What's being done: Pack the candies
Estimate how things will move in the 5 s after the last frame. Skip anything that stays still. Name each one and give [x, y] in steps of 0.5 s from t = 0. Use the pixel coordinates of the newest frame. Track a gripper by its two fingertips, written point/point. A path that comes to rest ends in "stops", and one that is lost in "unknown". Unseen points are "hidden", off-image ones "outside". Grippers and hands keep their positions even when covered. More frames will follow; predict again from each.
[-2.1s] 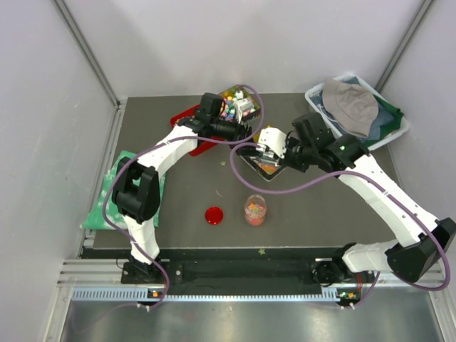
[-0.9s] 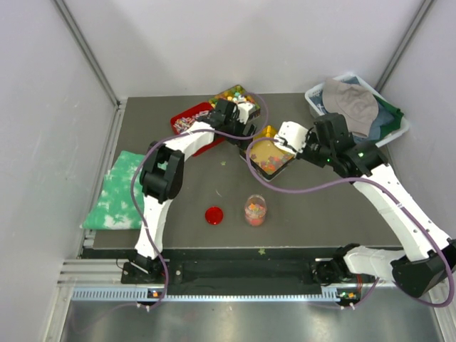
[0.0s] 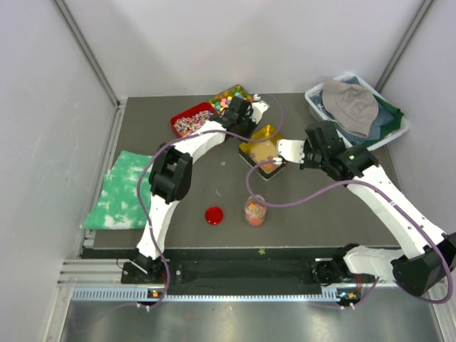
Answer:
gold candy tin: [264, 152] [265, 152] [265, 153] [266, 154] [267, 156] [265, 147] [263, 138] [264, 134] [262, 134] [262, 135] [261, 138]
metal scoop: hidden hidden hidden hidden hidden [289, 130] [291, 125] [295, 116] hidden hidden hidden
robot's left gripper: [250, 137]/[250, 138] [248, 137]/[254, 144] [256, 129]/[261, 136] [255, 138]/[260, 144] [256, 142]/[256, 142] [256, 140]/[256, 140] [254, 126]/[254, 126] [254, 123]/[254, 123] [247, 119]/[247, 119] stops
robot's right gripper: [320, 151]/[321, 151] [319, 148]/[319, 147] [319, 148]/[319, 147] [317, 146]/[317, 145] [317, 147]/[317, 147] [316, 140]/[316, 139] [318, 130]/[319, 129] [322, 118]/[323, 118] [316, 135]/[316, 134] [308, 139]/[308, 138] [307, 140]/[306, 139]

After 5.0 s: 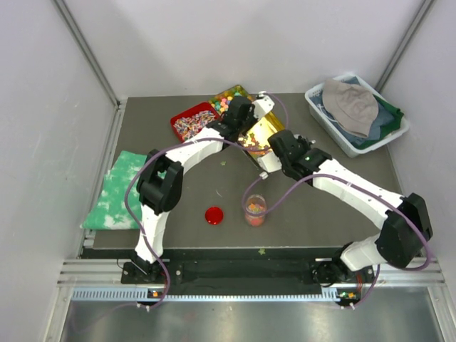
gold candy tin: [261, 138] [264, 141] [264, 142] [264, 147] [264, 149] [265, 150] [266, 150] [266, 152] stops
robot's left gripper: [247, 120]/[247, 120] [249, 122]/[249, 122] [250, 123]/[250, 123] [248, 123]/[248, 123] [248, 124]/[248, 124] [249, 121]/[249, 121] [250, 127]/[250, 127] [252, 130]/[252, 130] stops
robot's right gripper: [306, 140]/[306, 139] [303, 140]/[303, 139] [304, 141]/[303, 140] [304, 142]/[304, 142] [305, 143]/[304, 142] [304, 142]/[304, 141] [304, 142]/[304, 141] [299, 144]/[299, 143] [299, 150]/[299, 149] [299, 157]/[298, 156] [297, 158]/[297, 158]

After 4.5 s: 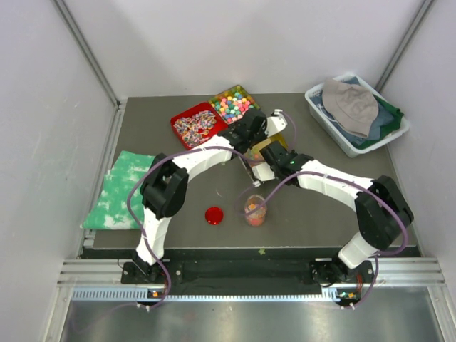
robot's right gripper: [299, 157]/[298, 157] [297, 158]/[297, 158] [296, 157]/[295, 156] [293, 156]/[293, 155] [288, 158]/[288, 157] [282, 164]/[282, 163] [279, 168]/[279, 168] [276, 172]/[277, 171] [272, 172]/[273, 172] [273, 171]/[273, 171] [277, 168]/[278, 167]

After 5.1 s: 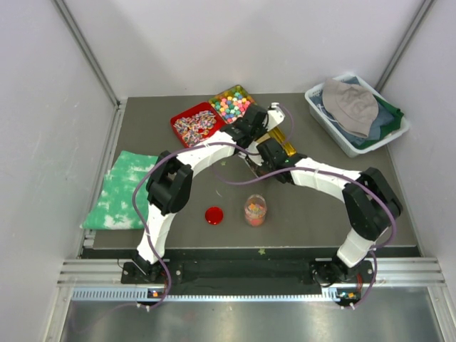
robot's left gripper: [251, 132]/[251, 132] [253, 132]/[253, 132] [253, 135]/[253, 135] [252, 136]/[252, 136] [252, 141]/[252, 141] [255, 146]/[255, 146] [246, 140]/[259, 151] [248, 131]/[264, 143] [215, 119]/[233, 126] [210, 116]/[229, 122] [209, 120]/[227, 127]
robot's right gripper: [279, 167]/[279, 166] [285, 166]/[286, 165] [285, 164]/[285, 163] [284, 166]/[284, 165] [284, 166]/[285, 166] [285, 167]/[285, 166] [288, 169]/[289, 168] [287, 167]/[287, 166] [286, 162]/[287, 162] [289, 167]/[289, 166] [287, 179]/[287, 178]

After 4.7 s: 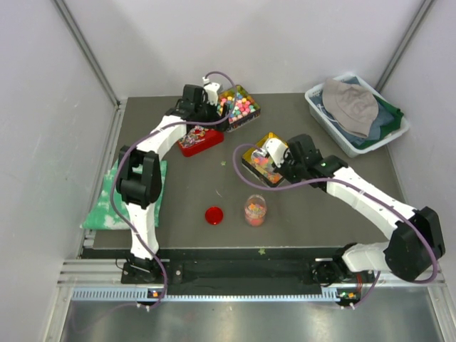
metal scoop: [263, 160] [271, 173] [278, 188] [276, 196] [271, 200] [269, 200] [266, 199] [264, 200] [263, 200] [262, 202] [260, 203]
robot's left gripper: [211, 121]/[229, 127] [205, 122]/[223, 130] [193, 129]/[212, 137] [189, 131]/[208, 139] [188, 132]/[207, 140] [187, 134]/[206, 142] [186, 136]/[206, 144] stops
robot's right gripper: [285, 174]/[286, 173] [294, 186]/[295, 185] [306, 193]/[307, 193] [306, 196]/[306, 195] [303, 197]/[303, 196] [302, 191]/[302, 190] [301, 188]/[301, 188] [299, 188]/[299, 187] [299, 187]/[299, 186] [299, 184]/[298, 184] [297, 181]/[297, 181]

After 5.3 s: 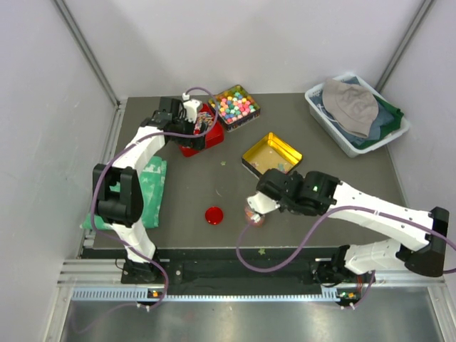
gold candy tin: [272, 160] [272, 160] [272, 160] [271, 160] [270, 161] [268, 158] [267, 155] [270, 152] [274, 148] [276, 146] [273, 150]
metal scoop: [259, 204] [276, 145] [278, 143] [287, 149] hidden hidden hidden hidden hidden hidden hidden
robot's left gripper: [185, 140]/[204, 147] [191, 140]/[209, 147] [219, 139]/[235, 149] [234, 138]/[250, 149] [248, 138]/[262, 149] [260, 145]/[260, 145] [260, 135]/[260, 135] [270, 118]/[270, 118] [273, 122]/[273, 122] [270, 124]/[270, 124] [268, 127]/[268, 127]
robot's right gripper: [295, 177]/[295, 176] [304, 148]/[304, 147] [303, 150]/[303, 150] [314, 159]/[315, 158] [320, 166]/[320, 165] [321, 167]/[322, 166] [330, 160]/[330, 159] [331, 141]/[331, 140] [325, 138]/[324, 138] [314, 143]/[314, 143] [307, 152]/[306, 151]

